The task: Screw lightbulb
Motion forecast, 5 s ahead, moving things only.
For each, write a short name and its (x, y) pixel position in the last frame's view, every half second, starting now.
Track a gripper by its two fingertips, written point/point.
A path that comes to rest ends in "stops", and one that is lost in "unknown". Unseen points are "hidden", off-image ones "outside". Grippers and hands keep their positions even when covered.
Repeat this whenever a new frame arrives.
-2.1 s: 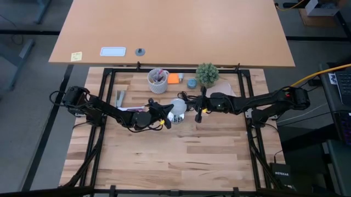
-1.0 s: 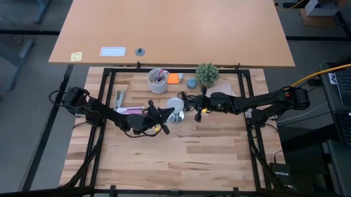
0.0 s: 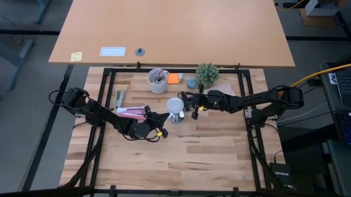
robot's left gripper: (170, 113)/(170, 113) (169, 111)/(169, 111) (169, 110)/(169, 110) (168, 109)/(168, 110) (167, 108)/(167, 108) (167, 105)/(167, 105) (167, 105)/(167, 105) (166, 104)/(166, 104) (165, 107)/(165, 107) (164, 113)/(164, 113) (168, 118)/(168, 118)
robot's right gripper: (183, 99)/(183, 99) (182, 101)/(182, 101) (182, 103)/(182, 103) (182, 105)/(182, 105) (184, 108)/(184, 108) (183, 115)/(183, 115) (183, 114)/(183, 114) (183, 114)/(183, 114) (183, 110)/(183, 110) (184, 103)/(184, 103) (202, 84)/(202, 84)

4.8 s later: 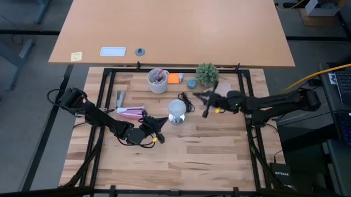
robot's left gripper: (168, 118)/(168, 118) (170, 116)/(170, 116) (171, 118)/(172, 118) (171, 115)/(172, 115) (172, 116)/(172, 117) (172, 117)/(172, 117) (172, 115)/(172, 115) (170, 111)/(170, 111) (168, 109)/(168, 109) (167, 106)/(167, 106) (163, 108)/(164, 108)
robot's right gripper: (193, 93)/(193, 93) (201, 84)/(201, 84) (188, 90)/(188, 90) (186, 98)/(186, 98) (185, 98)/(185, 98) (183, 100)/(183, 100) (183, 102)/(183, 102) (184, 103)/(184, 103) (184, 108)/(184, 108) (185, 111)/(185, 111) (186, 104)/(186, 104)

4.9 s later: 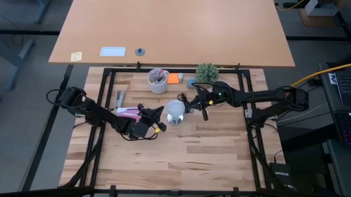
robot's left gripper: (164, 107)/(164, 107) (170, 117)/(170, 118) (171, 114)/(171, 115) (168, 111)/(168, 111) (166, 107)/(167, 107) (164, 107)/(164, 107) (166, 114)/(166, 115) (169, 114)/(170, 114) (169, 110)/(169, 110) (166, 106)/(166, 106) (162, 107)/(163, 107)
robot's right gripper: (185, 106)/(185, 106) (185, 96)/(185, 96) (184, 101)/(184, 101) (184, 106)/(184, 106) (184, 109)/(184, 109) (184, 105)/(184, 105) (184, 95)/(184, 95) (183, 100)/(183, 100) (183, 102)/(183, 102) (184, 110)/(184, 110) (183, 103)/(183, 103)

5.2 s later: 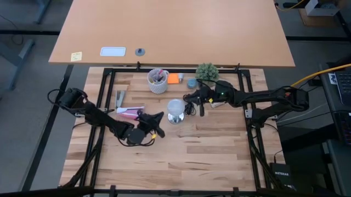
robot's left gripper: (163, 112)/(164, 112) (169, 115)/(170, 115) (171, 116)/(171, 116) (171, 113)/(171, 113) (168, 109)/(168, 109) (167, 107)/(167, 107) (165, 113)/(165, 113) (166, 116)/(166, 116) (172, 115)/(172, 115) stops
robot's right gripper: (184, 98)/(184, 98) (183, 98)/(183, 98) (183, 100)/(183, 100) (183, 102)/(183, 102) (184, 108)/(184, 108) (183, 107)/(183, 107) (186, 104)/(186, 104) (187, 98)/(187, 98) (185, 98)/(185, 98) (185, 100)/(185, 100) (183, 101)/(183, 101)

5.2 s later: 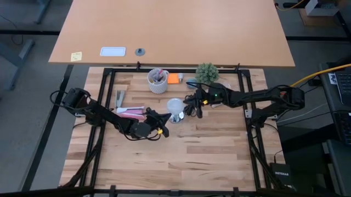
robot's right gripper: (183, 102)/(183, 102) (183, 109)/(183, 109) (183, 112)/(183, 112) (186, 97)/(186, 97) (184, 100)/(184, 100) (184, 102)/(184, 102) (184, 102)/(184, 102) (184, 104)/(184, 104) (184, 108)/(184, 108) (186, 97)/(186, 97) (183, 97)/(183, 97)

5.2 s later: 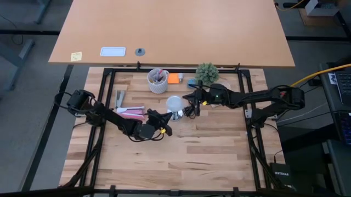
robot's right gripper: (183, 97)/(183, 97) (183, 96)/(183, 96) (182, 99)/(182, 99) (182, 102)/(182, 102) (182, 108)/(182, 108) (183, 101)/(183, 101) (184, 88)/(185, 88) (182, 94)/(182, 94) stops

